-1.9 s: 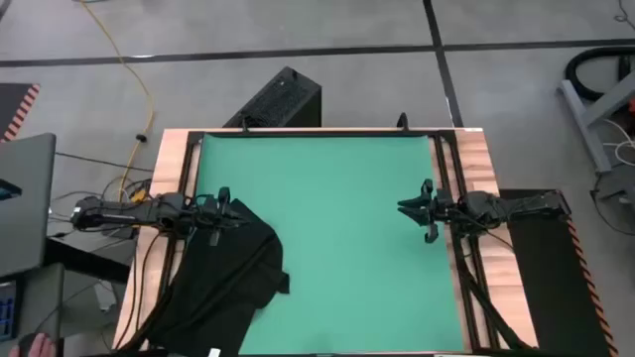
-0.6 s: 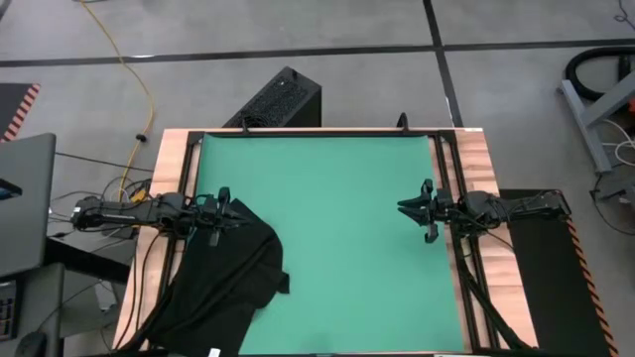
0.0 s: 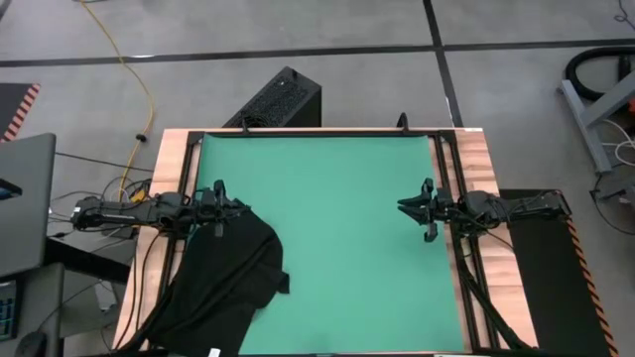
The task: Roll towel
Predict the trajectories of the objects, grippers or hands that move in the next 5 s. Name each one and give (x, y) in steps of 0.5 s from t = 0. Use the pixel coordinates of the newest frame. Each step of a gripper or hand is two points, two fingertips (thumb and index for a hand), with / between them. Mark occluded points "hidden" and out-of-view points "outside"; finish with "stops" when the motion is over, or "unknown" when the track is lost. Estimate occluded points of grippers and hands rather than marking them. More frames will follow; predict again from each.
black towel: (218, 283) (218, 283) (218, 283) (218, 283) (218, 283) (218, 283) (220, 282) (228, 281) (235, 279) (245, 273) (257, 261)
robot's left gripper: (250, 208)/(250, 208) (249, 206)/(249, 206) (251, 195)/(251, 196) (243, 190)/(246, 196) (240, 190)/(244, 196) (236, 190)/(241, 196) (234, 195)/(240, 200) (238, 204)/(238, 205) (257, 196)/(257, 196) (271, 179)/(271, 179) (280, 168)/(280, 168)
robot's right gripper: (398, 207)/(398, 201) (402, 194)/(403, 187) (389, 195)/(391, 189) (381, 209)/(383, 198) (379, 220)/(381, 207) (378, 220)/(380, 208) (378, 219)/(380, 208) (378, 219)/(380, 208) (377, 216)/(379, 204) (375, 212)/(376, 201) (350, 223)/(353, 211)

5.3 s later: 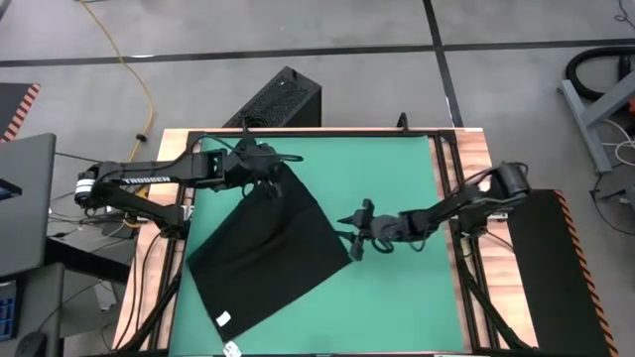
black towel: (265, 254) (265, 254) (265, 252) (274, 246) (276, 247) (278, 248) (279, 248) (280, 249) (283, 253) (298, 249) (312, 244)
robot's left gripper: (282, 162)/(282, 162) (280, 158)/(280, 158) (282, 156)/(282, 156) (292, 158)/(292, 158) (303, 172)/(303, 172) (314, 176)/(314, 176) (318, 178)/(318, 178) (313, 182)/(314, 182) (284, 184)/(285, 191) (277, 198)/(278, 205) (266, 221)/(265, 228)
robot's right gripper: (334, 232)/(338, 220) (332, 242)/(337, 230) (335, 236)/(341, 225) (334, 232)/(339, 221) (333, 210)/(338, 197) (323, 197)/(327, 183) (317, 196)/(320, 182) (320, 192)/(320, 192) (337, 220)/(337, 220) (356, 196)/(357, 196) (343, 200)/(347, 184)

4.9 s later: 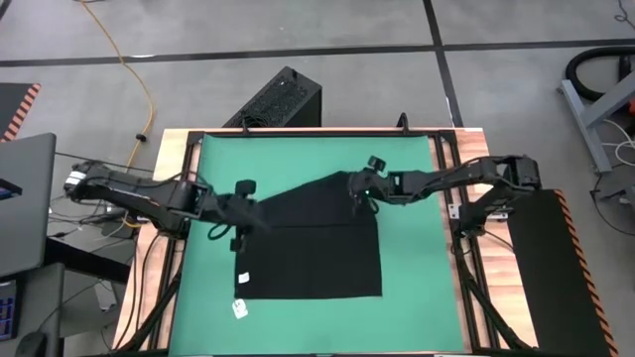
robot's left gripper: (268, 216)/(267, 223) (266, 239)/(264, 246) (260, 252)/(258, 259) (266, 253)/(265, 260) (265, 251)/(265, 258) (263, 256)/(263, 259) (262, 256)/(262, 257) (261, 254)/(261, 255) (264, 270)/(262, 274) (248, 279)/(244, 289) (243, 291)/(239, 302)
robot's right gripper: (348, 189)/(353, 177) (357, 223)/(358, 204) (351, 255)/(349, 236) (334, 250)/(337, 233) (333, 240)/(333, 238) (339, 209)/(339, 208) (356, 174)/(357, 173) (370, 155)/(379, 148) (361, 232)/(359, 216) (364, 282)/(360, 265) (363, 301)/(359, 282)

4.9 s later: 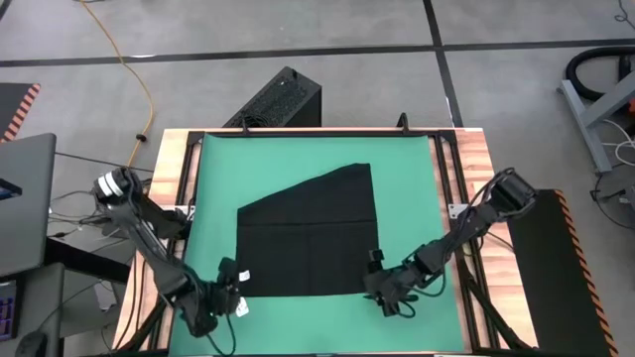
black towel: (314, 237) (314, 237) (314, 237) (314, 237) (314, 237) (315, 237) (317, 229) (319, 207) (317, 169) (345, 181) (349, 190)
robot's left gripper: (242, 290)/(237, 301) (241, 290)/(238, 301) (240, 289)/(237, 300) (244, 288)/(241, 299) (241, 291)/(240, 293) (246, 290)/(246, 290) (251, 264)/(251, 264) (248, 207)/(248, 207) (215, 133)/(215, 133) (266, 159)/(266, 159) (301, 176)/(302, 182)
robot's right gripper: (362, 298)/(357, 279) (366, 301)/(364, 281) (371, 300)/(369, 280) (371, 297)/(370, 279) (372, 289)/(373, 282) (370, 286)/(370, 286) (371, 266)/(371, 266) (374, 201)/(374, 201) (394, 130)/(394, 130) (381, 127)/(381, 127) (373, 200)/(373, 199)

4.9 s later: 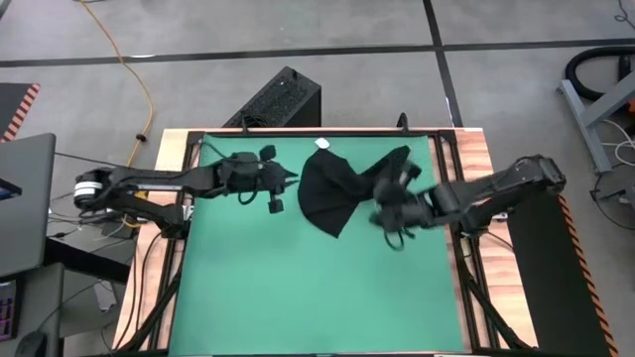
black towel: (347, 187) (355, 199) (354, 203) (354, 203) (354, 203) (351, 201) (338, 190) (330, 167) (328, 134) (324, 111) (322, 124)
hand on the left: outside outside (290, 355)/(301, 354) (300, 353)/(321, 344) (300, 354)/(323, 344) outside outside outside outside outside outside
robot's left gripper: (298, 174)/(298, 178) (319, 173)/(320, 182) (332, 167)/(329, 174) (337, 158)/(332, 164) (334, 165)/(332, 167) (329, 155)/(329, 155) (297, 142)/(297, 142) (267, 115)/(267, 115) (259, 82)/(259, 82) (254, 68)/(254, 68) (253, 74)/(253, 74)
robot's right gripper: (374, 179)/(375, 179) (378, 255)/(378, 255) (379, 267)/(379, 267) (378, 268)/(378, 268) (377, 267)/(378, 267) (371, 254)/(372, 253) (372, 194)/(372, 194) (396, 119)/(396, 119) (380, 76)/(380, 76) (389, 61)/(389, 61) (388, 73)/(388, 73)

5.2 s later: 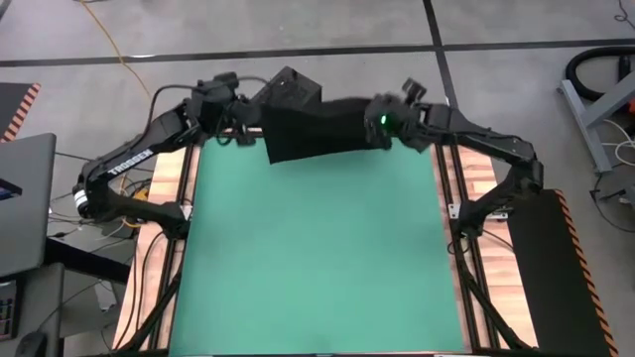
black towel: (321, 130) (322, 182) (322, 233) (322, 240) stops
robot's left gripper: (255, 100)/(255, 100) (250, 175)/(250, 175) (258, 235)/(258, 235) (259, 229)/(259, 229) (260, 221)/(260, 221) (263, 218)/(263, 218) (265, 216)/(265, 216) (263, 213)/(263, 213) (267, 211)/(267, 211) stops
robot's right gripper: (385, 102)/(385, 101) (386, 183)/(386, 183) (384, 249)/(384, 249) (378, 247)/(378, 247) (384, 243)/(384, 243) (389, 240)/(389, 240) (392, 236)/(392, 236) (389, 232)/(389, 232) (388, 229)/(388, 229) (389, 226)/(389, 226) (386, 224)/(389, 222)

